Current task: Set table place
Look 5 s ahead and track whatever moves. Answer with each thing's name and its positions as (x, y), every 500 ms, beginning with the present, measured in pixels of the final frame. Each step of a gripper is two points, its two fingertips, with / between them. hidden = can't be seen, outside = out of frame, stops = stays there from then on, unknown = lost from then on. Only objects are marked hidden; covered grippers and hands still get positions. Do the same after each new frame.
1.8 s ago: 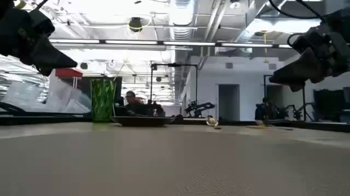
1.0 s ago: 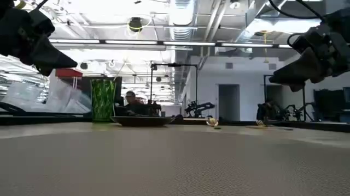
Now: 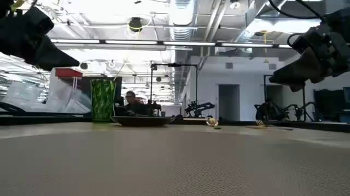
left gripper: (79, 63)/(78, 65) (84, 45)/(83, 47) (88, 30)/(87, 32) (89, 32)/(87, 34) (90, 52)/(88, 54) (104, 73)/(102, 75) (129, 100)/(126, 100) (130, 65)/(127, 65) (127, 66)/(124, 66) stops
right gripper: (269, 79)/(273, 73) (267, 73)/(272, 67) (266, 63)/(271, 54) (270, 27)/(279, 17) (262, 41)/(267, 35) (250, 72)/(249, 68) (262, 96)/(259, 89) outside outside outside outside

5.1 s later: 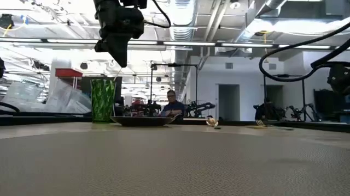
teal cloth napkin: hidden (347, 106) (311, 91) (256, 73) (276, 45) (299, 58) (231, 73) (187, 69) (147, 81) (120, 90) (120, 90)
left gripper: (126, 67)/(122, 67) (127, 66)/(124, 67) (129, 66)/(126, 66) (134, 64)/(131, 65) (135, 64)/(132, 65) (123, 67)/(120, 67) (104, 69)/(101, 69) (94, 65)/(91, 65) (89, 68)/(86, 68) (87, 74)/(84, 74) (87, 79)/(84, 79)
right gripper: outside (348, 87)/(349, 85) (272, 63)/(276, 62) outside outside outside outside outside outside (205, 46)/(219, 46) (208, 64)/(224, 64)

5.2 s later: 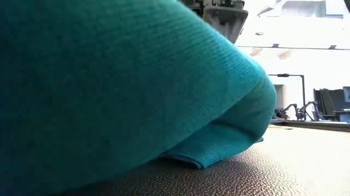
teal cloth napkin: (120, 90) (120, 90) (120, 90) (118, 93) (120, 122) (154, 97) (169, 93) (163, 97) (154, 96) (150, 94) (148, 97)
left gripper: (86, 82)/(83, 82) (86, 84)/(83, 84) (86, 87)/(83, 87) (86, 89)/(83, 89) (86, 92)/(82, 92) (72, 89)/(68, 89) (91, 62)/(93, 68) (106, 48)/(110, 58) (118, 48)/(120, 58) (127, 49)/(124, 61) (132, 50)/(127, 59)
right gripper: (211, 76)/(227, 76) (220, 98)/(232, 98) (221, 97)/(227, 97) (227, 100)/(231, 100) (197, 74)/(201, 74) outside (172, 24)/(176, 25) (165, 33)/(169, 34) (157, 39)/(161, 40) (154, 39)/(157, 40) (150, 48)/(153, 49)

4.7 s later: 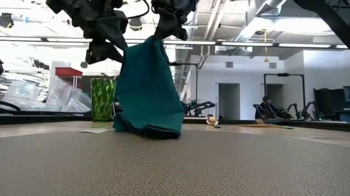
teal cloth napkin: (149, 93) (147, 100) (147, 101) (147, 101) (149, 99) (167, 98) (177, 97) (175, 97) (173, 96) (170, 92) (165, 87)
left gripper: (127, 50)/(124, 63) (135, 50)/(129, 57) (145, 55)/(138, 59) (147, 71)/(142, 72) (132, 66)/(129, 67) (131, 52)/(129, 52) (144, 54)/(142, 55) (156, 64)/(153, 66) (167, 71)/(164, 74) (159, 60)/(156, 61) (150, 49)/(148, 49)
right gripper: (153, 39)/(156, 40) (148, 53)/(151, 54) (152, 57)/(155, 58) (153, 57)/(155, 58) (161, 61)/(164, 62) (176, 58)/(179, 59) (180, 54)/(183, 55) (176, 53)/(179, 54) (173, 53)/(177, 53) (174, 53)/(178, 53) (182, 48)/(185, 49)

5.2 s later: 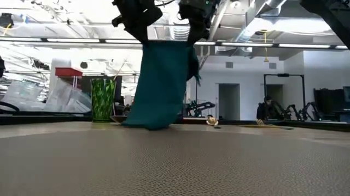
teal cloth napkin: (162, 84) (176, 84) (190, 84) (192, 86) (189, 87) (185, 86) (183, 82) (180, 79) (212, 73) (192, 78) (170, 86)
left gripper: (148, 45)/(146, 45) (160, 39)/(157, 41) (172, 33)/(167, 37) (183, 34)/(177, 39) (184, 41)/(178, 46) (179, 48)/(173, 52) (168, 38)/(164, 40) (153, 28)/(150, 29) (141, 17)/(138, 17) (128, 16)/(125, 17) (137, 23)/(129, 25)
right gripper: (186, 45)/(190, 46) (189, 35)/(192, 36) (192, 25)/(195, 26) (189, 24)/(192, 25) (184, 26)/(187, 27) (182, 26)/(185, 26) (185, 28)/(188, 29) (195, 28)/(199, 29) outside outside (157, 30)/(161, 32)

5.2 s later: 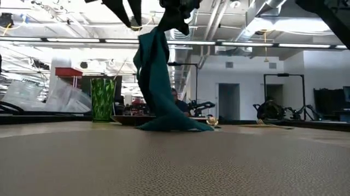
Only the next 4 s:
left gripper: (141, 26)/(131, 28) (146, 34)/(135, 36) (145, 42)/(135, 44) (144, 49)/(135, 50) (144, 56)/(136, 56) (148, 48)/(140, 48) (152, 40)/(145, 41) (159, 33)/(151, 35) (174, 27)/(164, 30)
right gripper: (157, 30)/(161, 32) (159, 33)/(163, 34) (158, 32)/(161, 33) (160, 32)/(163, 34) (162, 34)/(166, 35) (164, 32)/(167, 33) (165, 30)/(168, 32) (166, 29)/(170, 30) (169, 31)/(173, 32)

